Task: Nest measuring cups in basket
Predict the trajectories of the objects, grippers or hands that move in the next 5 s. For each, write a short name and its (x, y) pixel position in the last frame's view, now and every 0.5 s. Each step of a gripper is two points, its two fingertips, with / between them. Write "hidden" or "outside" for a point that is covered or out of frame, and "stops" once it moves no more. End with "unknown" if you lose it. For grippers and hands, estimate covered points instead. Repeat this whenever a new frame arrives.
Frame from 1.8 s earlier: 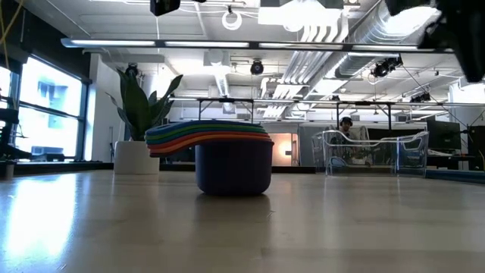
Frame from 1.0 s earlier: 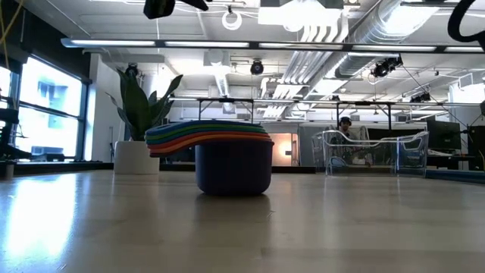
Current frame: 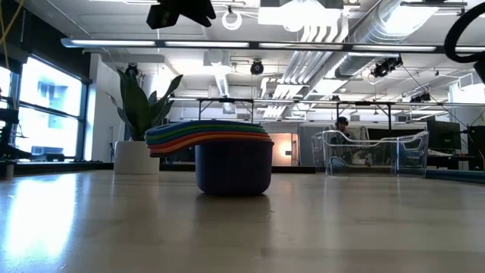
stack of nested multicoloured measuring cups: (221, 156) (221, 156) (221, 156) (221, 156) (221, 156) (221, 156) (222, 156) (223, 156) (245, 157) (265, 157) (268, 157)
yellow measuring cup: hidden hidden (461, 76) (417, 42) (409, 30) (394, 31) (382, 32) (381, 32) (380, 32) (379, 32) (364, 24)
robot's left gripper: (210, 24)/(213, 19) (176, 46)/(178, 41) (145, 65)/(145, 61) (136, 112)/(133, 110) (150, 138)/(148, 137) (158, 137)/(158, 136) (166, 139)/(167, 138) (166, 158)/(167, 157) (206, 152)/(210, 149) (224, 141)/(227, 137) (209, 68)/(209, 63)
robot's right gripper: outside outside (463, 115)/(463, 115) (404, 70)/(404, 70) (393, 47)/(393, 47) (374, 52)/(374, 52) (365, 43)/(365, 43) (364, 43)/(364, 43) (364, 43)/(364, 43) (364, 43)/(364, 43) (358, 41)/(358, 41)

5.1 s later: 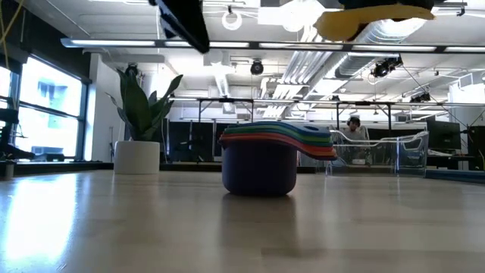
yellow measuring cup: (361, 22) (292, 38) (271, 79) (274, 105) (278, 121) (276, 128) stops
robot's left gripper: (206, 54)/(206, 50) (178, 30)/(178, 27) (164, 36)/(163, 34) (163, 36)/(162, 34) (164, 36)/(163, 34) (157, 36)/(155, 34) (112, 36)/(109, 31) (94, 36)/(89, 30) (89, 35)/(83, 30) (91, 63)/(86, 60) (99, 83)/(95, 80)
robot's right gripper: (349, 40)/(349, 40) (292, 60)/(292, 60) (271, 98)/(271, 99) (274, 121)/(275, 122) (272, 121)/(280, 125) (287, 117)/(299, 122) (292, 76)/(302, 81) (290, 75)/(300, 80) (281, 70)/(291, 76) (270, 63)/(280, 70) outside/(240, 8)

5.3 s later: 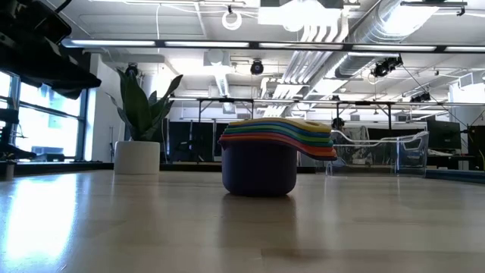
stack of nested multicoloured measuring cups: (268, 157) (268, 157) (268, 157) (268, 157) (268, 157) (268, 157) (267, 157) (264, 156) (264, 156) (259, 154) (256, 152)
yellow measuring cup: (276, 128) (276, 128) (276, 128) (276, 128) (276, 128) (276, 128) (275, 128) (273, 128) (272, 128) (268, 126) (264, 124)
robot's right gripper: outside outside/(279, 4) (279, 43)/(290, 50) (266, 72)/(301, 88) (251, 106)/(310, 123) (255, 154)/(317, 158) (265, 168)/(310, 169) (273, 170)/(299, 171) (275, 171)/(300, 172) (270, 167)/(294, 169) (265, 163)/(287, 165)

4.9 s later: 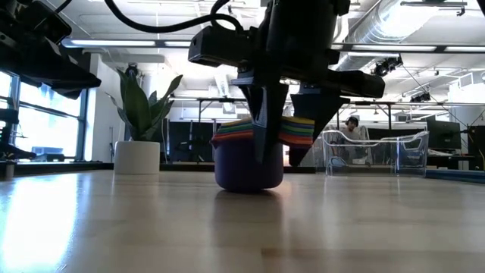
stack of nested multicoloured measuring cups: (256, 152) (252, 149) (249, 140) (258, 113) (283, 75) (324, 83) (338, 109) (353, 135) (352, 148) (352, 159) (352, 159)
yellow measuring cup: (264, 124) (261, 121) (258, 115) (264, 91) (287, 56) (327, 68) (342, 96) (357, 124) (357, 137) (356, 148) (356, 148)
robot's right gripper: (266, 164)/(288, 165) (261, 159)/(283, 161) (255, 150)/(276, 153) (261, 120)/(279, 122) (288, 80)/(302, 80) (325, 84)/(336, 85) (359, 105)/(366, 105) (362, 135)/(368, 136) (360, 155)/(366, 156) (361, 157)/(369, 157) (352, 133)/(361, 136)

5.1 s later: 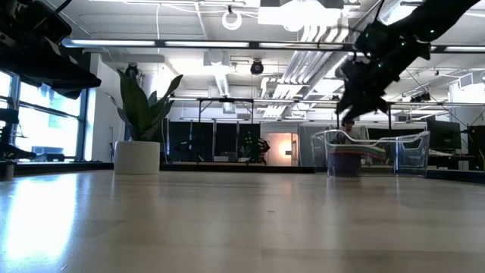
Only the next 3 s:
robot's right gripper: (338, 118)/(346, 124) (316, 68)/(320, 80) (348, 73)/(350, 84) (364, 94)/(364, 102) stops

